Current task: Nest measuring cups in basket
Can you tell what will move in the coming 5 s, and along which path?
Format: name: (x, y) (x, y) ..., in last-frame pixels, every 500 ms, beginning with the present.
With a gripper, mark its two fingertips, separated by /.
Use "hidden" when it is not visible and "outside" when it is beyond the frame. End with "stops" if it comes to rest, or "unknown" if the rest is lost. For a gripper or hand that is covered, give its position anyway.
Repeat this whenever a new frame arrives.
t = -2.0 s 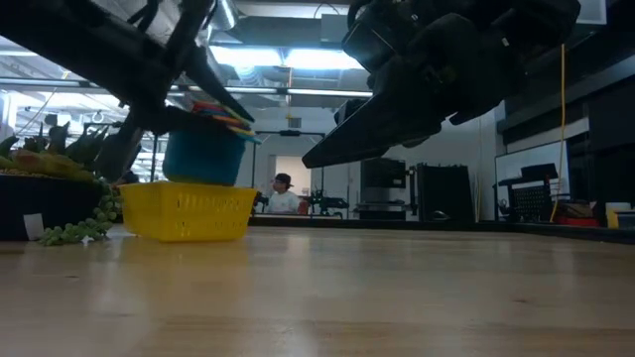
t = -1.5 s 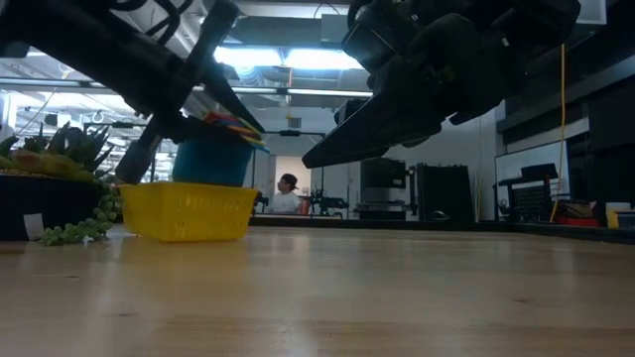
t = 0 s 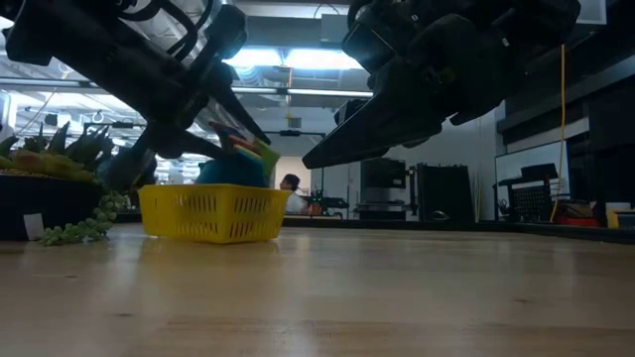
nested colorful measuring cups: (233, 178) (228, 185) (219, 195) stops
green measuring cup: (253, 158) (253, 168) (254, 182) (257, 183) (257, 183) (257, 183) (257, 183) (257, 183) (257, 183) (253, 181) (246, 176)
robot's left gripper: (255, 165)/(269, 144) (243, 161)/(258, 138) (210, 157)/(229, 131) (185, 32)/outside (271, 25)/outside outside (178, 81)/(177, 63) (157, 165)/(154, 152) (172, 184)/(171, 171) (188, 182)/(189, 170) (191, 181)/(193, 169)
robot's right gripper: (321, 153)/(305, 164) (321, 153)/(305, 164) (321, 153)/(305, 164) (320, 150)/(304, 161) (288, 132)/(284, 145) (279, 111)/(277, 121) (295, 143)/(298, 147) (298, 167)/(302, 167) (300, 194)/(305, 191) (296, 193)/(301, 192) (290, 186)/(292, 189)

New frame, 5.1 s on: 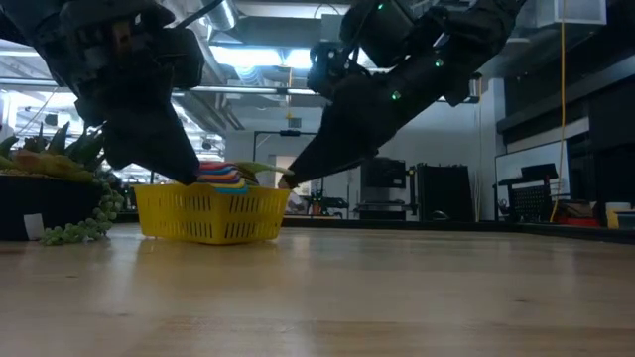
green measuring cup: (244, 176) (238, 175) (238, 175) (233, 174) (228, 173) stops
robot's left gripper: (193, 181)/(194, 169) (199, 177)/(202, 164) (198, 177)/(200, 164) (199, 176)/(201, 163) (200, 175)/(202, 162) (216, 42)/(211, 18) outside outside outside (149, 3)/outside (156, 38)/(150, 31)
robot's right gripper: (286, 181)/(288, 185) (268, 149)/(270, 157) (278, 126)/(281, 130) (275, 182)/(281, 179) (252, 165)/(259, 170) (296, 16)/(291, 44) outside outside outside outside outside

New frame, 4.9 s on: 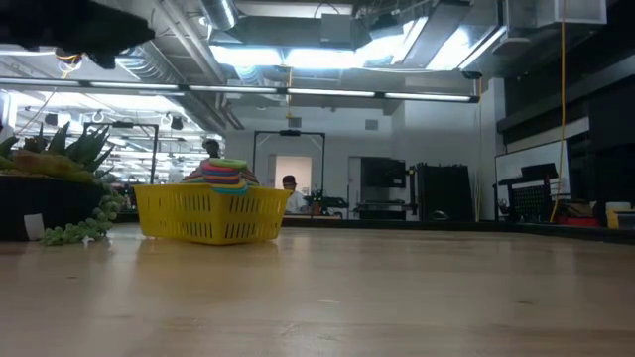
robot's left gripper: (153, 31)/(147, 23) (166, 55)/(165, 50) (173, 71)/(175, 67) (175, 99)/(171, 94) stops
robot's right gripper: outside outside outside outside outside outside (551, 5)/(529, 29) outside/(530, 21) (527, 28)/(505, 49) (516, 49)/(497, 66) (518, 61)/(497, 76)

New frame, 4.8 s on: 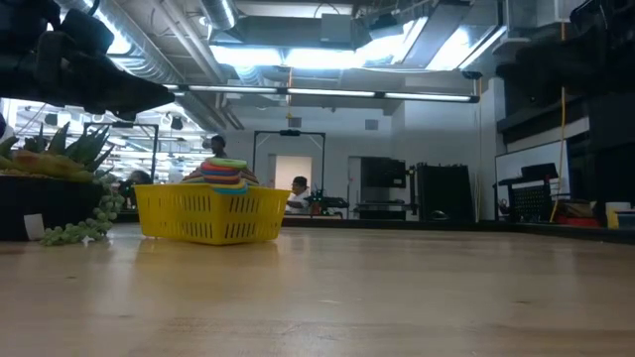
robot's right gripper: (515, 55)/(496, 69) (519, 69)/(497, 82) (521, 87)/(499, 99) (523, 97)/(501, 109) (508, 82)/(492, 97) stops

